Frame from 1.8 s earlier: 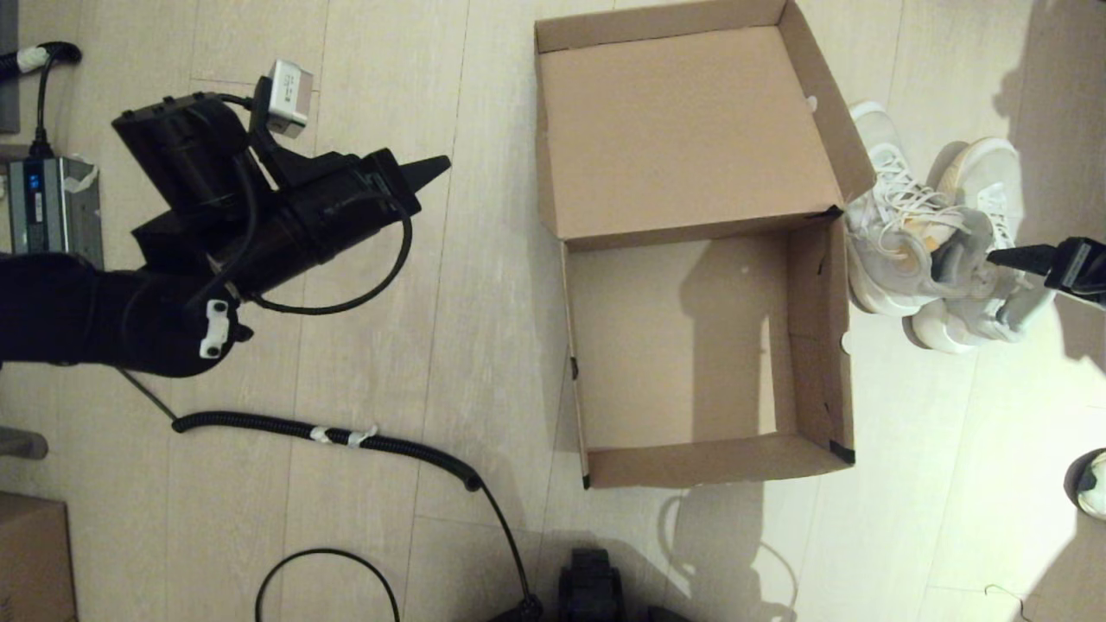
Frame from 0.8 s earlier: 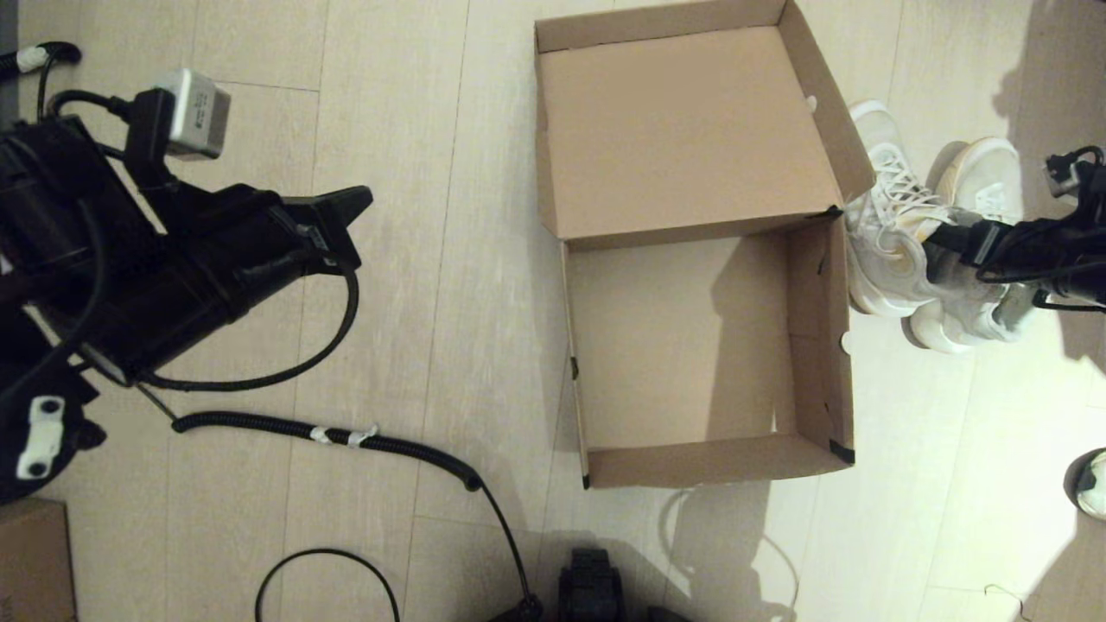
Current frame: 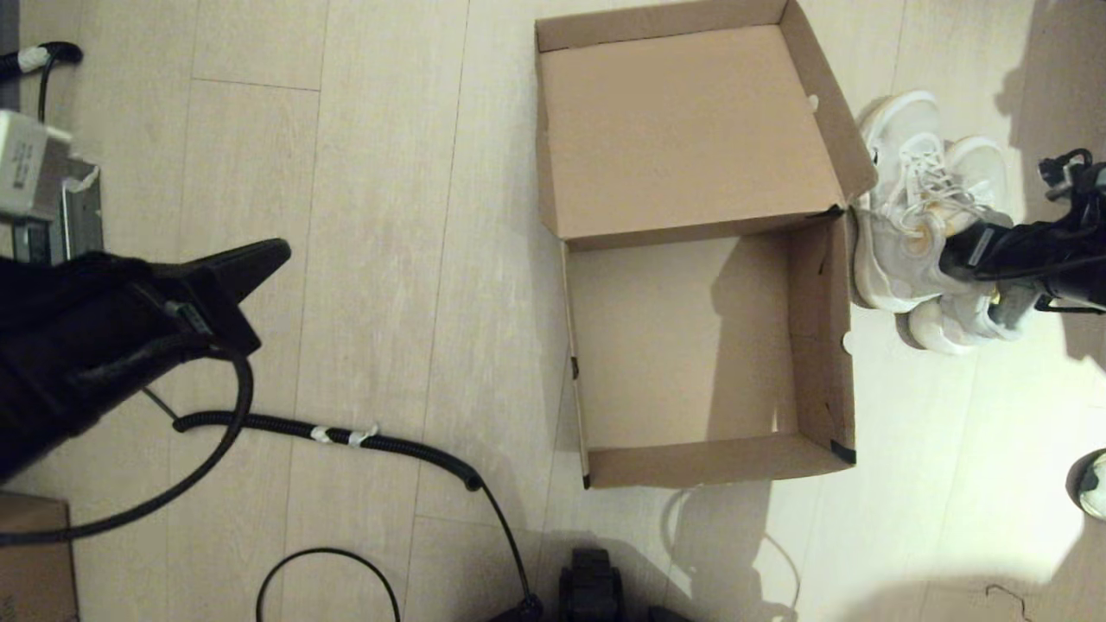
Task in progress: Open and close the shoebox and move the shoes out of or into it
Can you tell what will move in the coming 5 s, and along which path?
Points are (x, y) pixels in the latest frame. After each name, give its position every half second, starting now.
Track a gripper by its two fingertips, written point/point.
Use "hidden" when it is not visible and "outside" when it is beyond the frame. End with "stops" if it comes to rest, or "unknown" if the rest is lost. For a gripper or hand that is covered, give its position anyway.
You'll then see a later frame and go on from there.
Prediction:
white sneaker: (916, 209) (981, 186) (1058, 190) (968, 323) (838, 454) (751, 373) (710, 354) (673, 339) (641, 327) stops
white sneaker: (968, 249) (1057, 229) hidden (1083, 376) (942, 470) (843, 394) (802, 367) (765, 343) (733, 323) stops
robot's left gripper: (271, 255)/(275, 255) (208, 340)/(212, 340) (229, 353)/(233, 354) (248, 363)/(251, 363) (239, 371)/(242, 371) (238, 381)/(241, 382) (238, 391)/(241, 391) (237, 392)/(241, 392) (239, 389)/(243, 389) (245, 376)/(249, 377) (246, 340)/(249, 340)
robot's right gripper: (953, 245)/(966, 249) (1053, 214)/(1069, 220) outside (1082, 354)/(1092, 358) (909, 458)/(915, 456) (807, 393)/(816, 392) (761, 369)/(769, 367) (729, 360)/(758, 357) (800, 304)/(846, 313) (916, 263)/(919, 264) (853, 271)/(855, 271)

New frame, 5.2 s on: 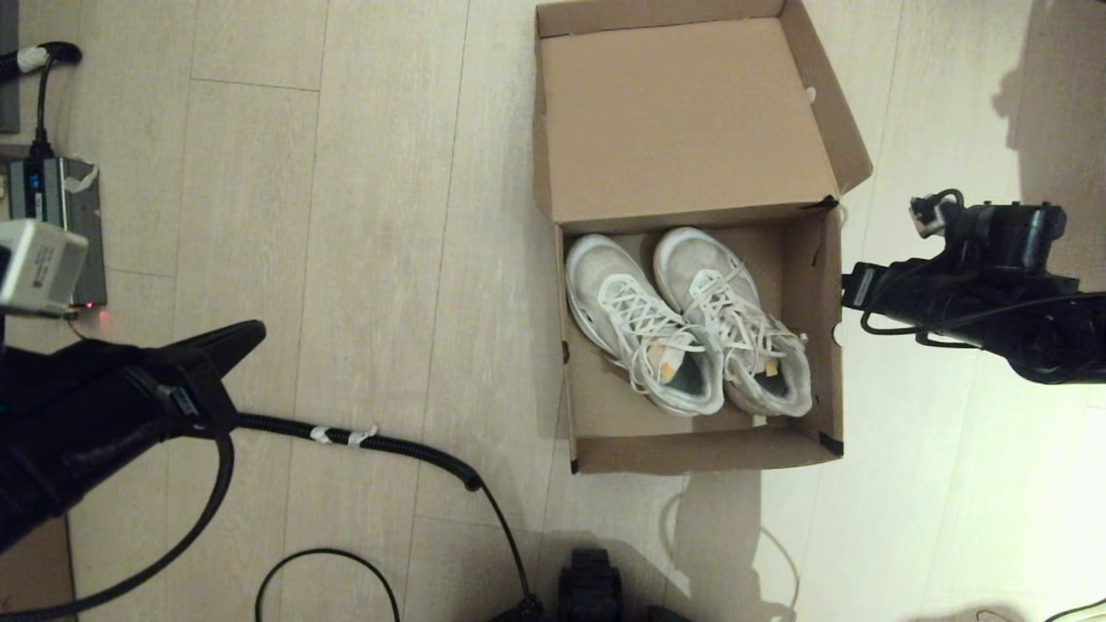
white sneaker: (641, 327) (636, 325) (610, 328) (602, 327) stops
white sneaker: (733, 323) (728, 325) (700, 337) (690, 342) stops
brown cardboard shoebox with hinged lid: (695, 233) (693, 233) (676, 239) stops
robot's left gripper: (245, 333)/(248, 333) (251, 328)/(255, 328) (253, 328)/(256, 328) (252, 330)/(255, 331) (285, 292)/(288, 292) (324, 224)/(327, 223) (298, 309)/(301, 308) (252, 313)/(255, 313) (238, 310)/(241, 310) (239, 298)/(242, 298) (234, 301)/(237, 301)
robot's right gripper: (834, 279)/(836, 280) (805, 320)/(807, 320) (797, 371)/(799, 371) (812, 381)/(814, 381) (863, 305)/(866, 306) (879, 250)/(882, 250) (984, 271)/(988, 270) (1022, 358)/(1027, 358) (1012, 336)/(1016, 336) (1019, 334)/(1023, 334) (1023, 317)/(1027, 317)

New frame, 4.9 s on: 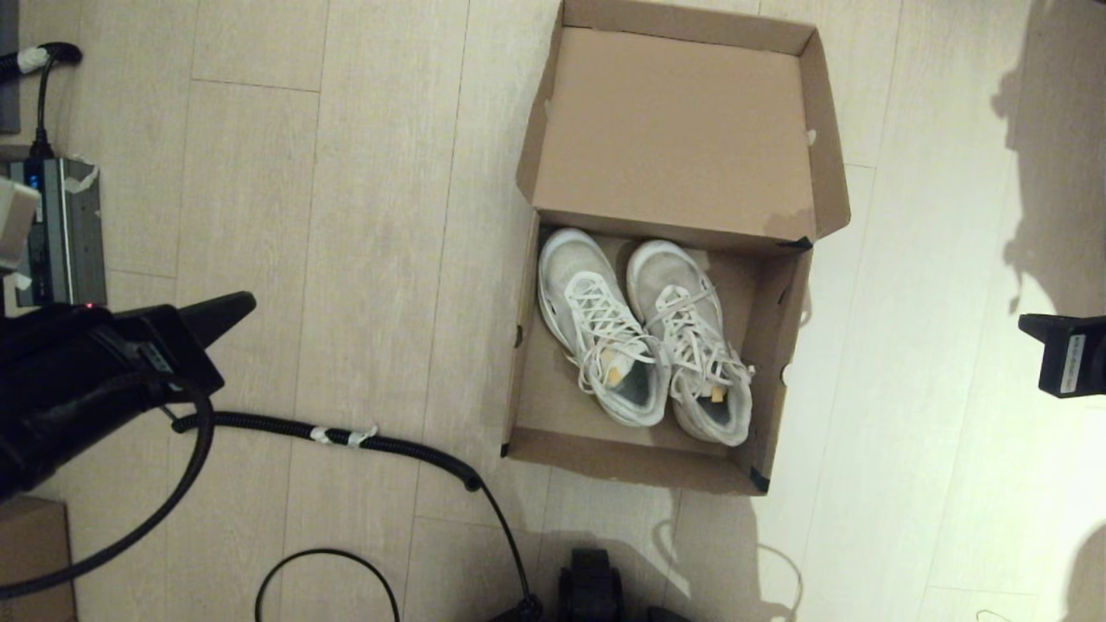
robot's left gripper: (234, 303)/(238, 303) (235, 296)/(238, 296) (257, 261)/(261, 260) (273, 259)/(276, 259) (291, 247)/(293, 247) (360, 199)/(362, 198) (435, 182)/(437, 181) (484, 186)/(486, 185) (494, 209)/(496, 208) (498, 216)/(500, 216) (499, 218)/(500, 218)
robot's right gripper: (1022, 321)/(1026, 321) (1024, 305)/(1028, 305) (1015, 289)/(1019, 289) (1000, 287)/(1003, 287) (917, 239)/(920, 239) (879, 180)/(881, 180) (835, 185)/(836, 186) (814, 176)/(815, 177) (809, 174)/(809, 175) (807, 168)/(806, 170) (796, 171)/(795, 173)

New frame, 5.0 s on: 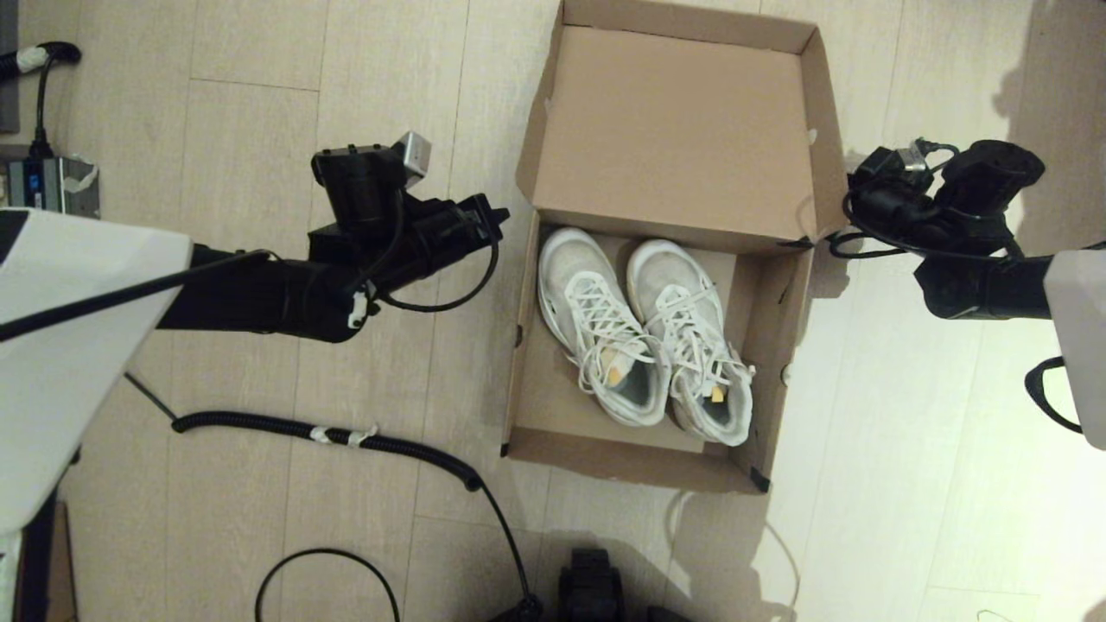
white sneaker: (601, 327) (601, 327) (597, 321) (593, 315) (589, 309) (588, 306) (588, 304) (588, 296) stops
white sneaker: (689, 342) (689, 342) (685, 336) (681, 329) (677, 323) (676, 321) (676, 318) stops
brown cardboard shoebox with hinged lid: (670, 242) (670, 242) (673, 230) (675, 217) (678, 203) (686, 188) (694, 178) (705, 174) (716, 179) (718, 215) (699, 272)
robot's left gripper: (499, 218)/(500, 218) (500, 222)/(502, 221) (503, 224)/(505, 224) (511, 220)/(512, 219) (514, 187)/(516, 186) (509, 153)/(511, 152) (513, 98)/(515, 97) (511, 27)/(513, 25) (501, 31)/(503, 29) (484, 95)/(487, 93) (463, 143)/(465, 142)
robot's right gripper: (796, 171)/(795, 173) (798, 166)/(797, 168) (790, 154)/(788, 156) (791, 133)/(789, 136) (791, 127)/(789, 130) (798, 105)/(796, 109) (828, 52)/(826, 55) outside/(858, 3) (869, 28)/(866, 34) (875, 123)/(872, 128) (866, 219)/(864, 223)

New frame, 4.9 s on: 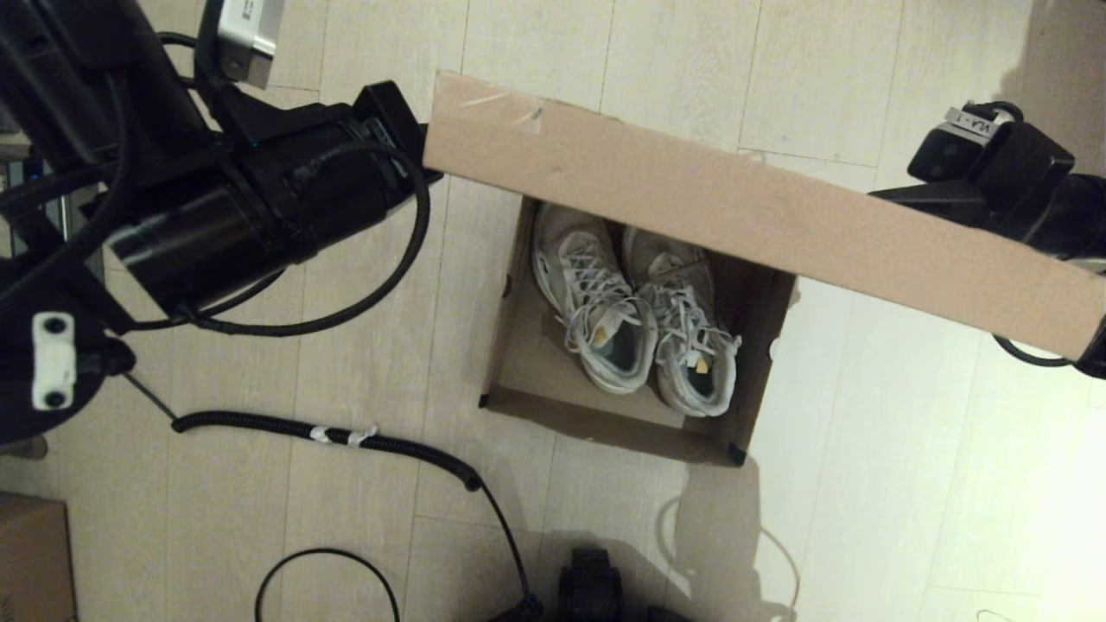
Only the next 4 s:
brown cardboard shoebox with hinged lid: (709, 264) (674, 293) (645, 318) stops
robot's left gripper: (468, 137)/(470, 136) (450, 151)/(452, 149) (381, 177)/(383, 176) (227, 240)/(229, 239) (211, 330)/(214, 329) (111, 483)/(115, 483) outside outside outside
robot's right gripper: (866, 201)/(864, 205) (872, 251)/(869, 255) (917, 253)/(914, 257) (897, 266)/(896, 268) (879, 292)/(881, 294) (1082, 379)/(1086, 379) outside outside outside

